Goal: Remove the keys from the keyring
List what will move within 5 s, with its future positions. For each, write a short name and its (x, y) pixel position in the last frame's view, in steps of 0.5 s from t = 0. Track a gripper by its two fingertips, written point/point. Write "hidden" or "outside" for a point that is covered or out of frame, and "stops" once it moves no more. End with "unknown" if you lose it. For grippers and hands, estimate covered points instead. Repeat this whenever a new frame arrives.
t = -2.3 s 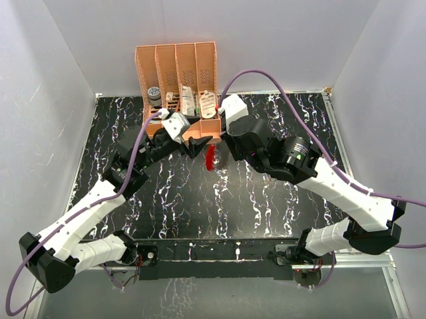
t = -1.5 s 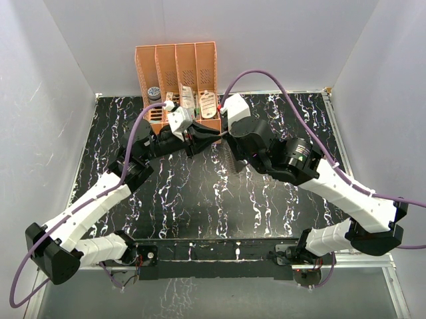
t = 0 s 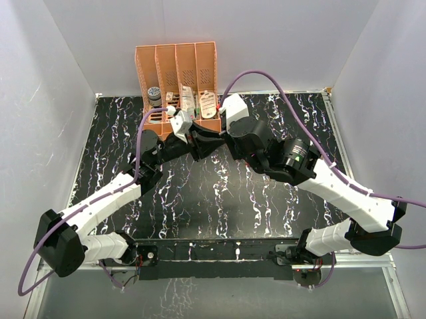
metal keyring with red handle and keys: (240, 153) (227, 153) (232, 153) (232, 151) (234, 150) (230, 150) (230, 151) (234, 154) (230, 152) hidden (231, 162)
robot's left gripper: (223, 134)/(226, 140) (225, 134)/(227, 138) (225, 138)/(227, 142) (225, 139)/(227, 144) (225, 139)/(227, 144) (228, 137)/(230, 143) (230, 140)/(232, 144) (232, 140)/(233, 145) (233, 140)/(234, 145) (231, 145)/(232, 150) (221, 133)/(223, 140)
robot's right gripper: (230, 138)/(231, 137) (229, 139)/(231, 137) (230, 139)/(232, 138) (230, 140)/(232, 139) (230, 140)/(231, 139) (230, 140)/(232, 139) (231, 140)/(232, 139) (232, 141)/(234, 140) (230, 143)/(232, 141) (238, 138)/(240, 137) (249, 129)/(251, 127)

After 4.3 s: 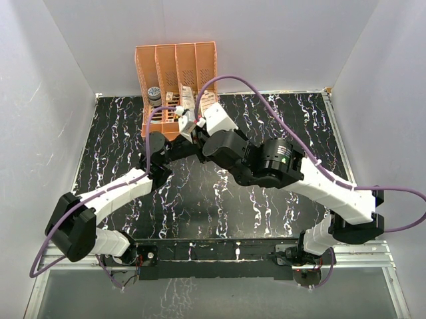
metal keyring with red handle and keys: hidden (230, 161) (233, 162) (236, 164) (238, 164) (237, 162) hidden hidden hidden hidden (241, 162)
robot's left gripper: (232, 140)/(233, 145) (223, 140)/(224, 147) (228, 127)/(230, 133) (225, 116)/(229, 124) (230, 114)/(234, 123) (232, 114)/(235, 124) (235, 119)/(238, 126) (238, 119)/(240, 126) (238, 119)/(240, 126) (240, 122)/(241, 128) (242, 125)/(242, 129)
robot's right gripper: (233, 142)/(235, 141) (246, 131)/(248, 130) (247, 129)/(249, 128) (247, 128)/(249, 127) (245, 128)/(247, 127) (245, 129)/(248, 127) (245, 129)/(247, 128) (244, 129)/(246, 128) stops

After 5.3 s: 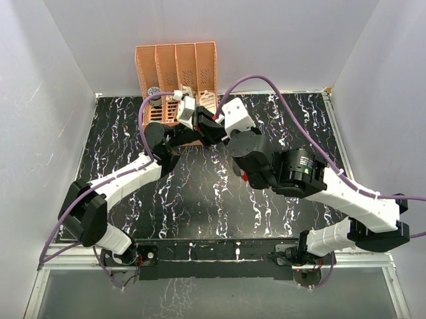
metal keyring with red handle and keys: (241, 165) hidden hidden (244, 151) (245, 159) (245, 160) (240, 156) (236, 154) (236, 153) (243, 157) (245, 159)
robot's left gripper: (242, 126)/(242, 128) (244, 122)/(244, 124) (246, 114)/(246, 116) (243, 112)/(244, 113) (234, 106)/(235, 107) (240, 121)/(241, 125) (237, 124)/(239, 131) (241, 125)/(243, 133) (242, 125)/(244, 134) (245, 128)/(246, 136) (249, 129)/(249, 136)
robot's right gripper: (243, 130)/(245, 129) (246, 130)/(248, 129) (248, 129)/(250, 128) (248, 131)/(250, 130) (249, 144)/(251, 143) (248, 139)/(250, 138) stops

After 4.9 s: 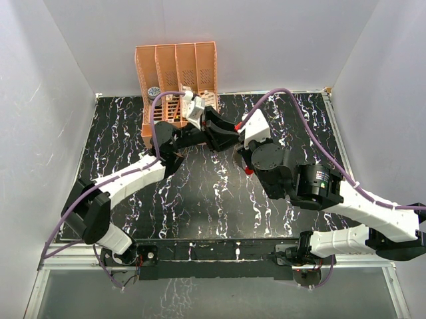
robot's left gripper: (247, 129)/(248, 137) (253, 134)/(253, 135) (248, 123)/(248, 125) (243, 123)/(245, 127) (219, 114)/(227, 124) (215, 116)/(224, 127) (222, 116)/(232, 135) (232, 109)/(242, 135) (235, 105)/(243, 125) (236, 103)/(243, 118) (241, 108)/(245, 120)
robot's right gripper: (246, 139)/(249, 138) (246, 139)/(248, 138) (244, 141)/(247, 140) (245, 142)/(247, 141) (248, 126)/(250, 124) (248, 127)/(249, 126) (254, 118)/(256, 116) stops

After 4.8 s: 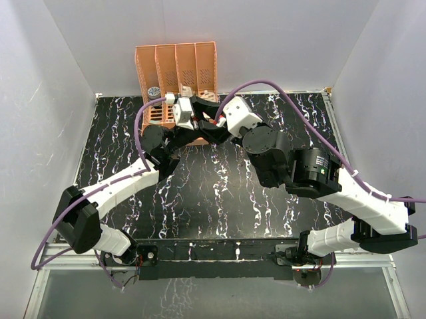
metal keyring with red handle and keys: hidden (244, 145) (242, 144) (242, 143) (244, 143) hidden (251, 127) (251, 132) (241, 141) stops
robot's left gripper: (238, 107)/(244, 121) (245, 110)/(248, 121) (245, 108)/(248, 117) (247, 110)/(249, 116) (249, 112)/(250, 119) (250, 115)/(250, 121) (251, 114)/(251, 116) (250, 111)/(250, 113) (248, 109)/(249, 110) (247, 106)/(248, 108) (245, 103)/(246, 105)
robot's right gripper: (257, 120)/(259, 119) (255, 120)/(257, 119) (255, 120)/(257, 118) (254, 119)/(256, 118) (254, 119)/(256, 117) (253, 119)/(255, 117) (253, 119)/(255, 117) (253, 118)/(255, 116) (257, 111)/(260, 110) (256, 107)/(259, 105) (250, 113)/(252, 111)

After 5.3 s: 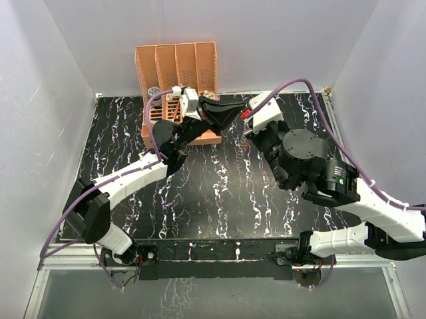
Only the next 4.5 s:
metal keyring with red handle and keys: (244, 140) (243, 129) (241, 122) (237, 126) (224, 141) (227, 139) (229, 140) (231, 138) (235, 134) (228, 140)
robot's left gripper: (245, 104)/(245, 105) (238, 99)/(243, 108) (218, 109)/(227, 118) (208, 107)/(223, 119) (195, 107)/(211, 119) (201, 94)/(213, 110) (211, 102)/(219, 122) (219, 107)/(225, 125) (223, 109)/(227, 125) (225, 111)/(227, 123)
robot's right gripper: (258, 112)/(261, 111) (253, 113)/(256, 111) (247, 108)/(248, 107) (245, 106)/(246, 104) (236, 114)/(237, 112) (236, 121)/(237, 119) stops

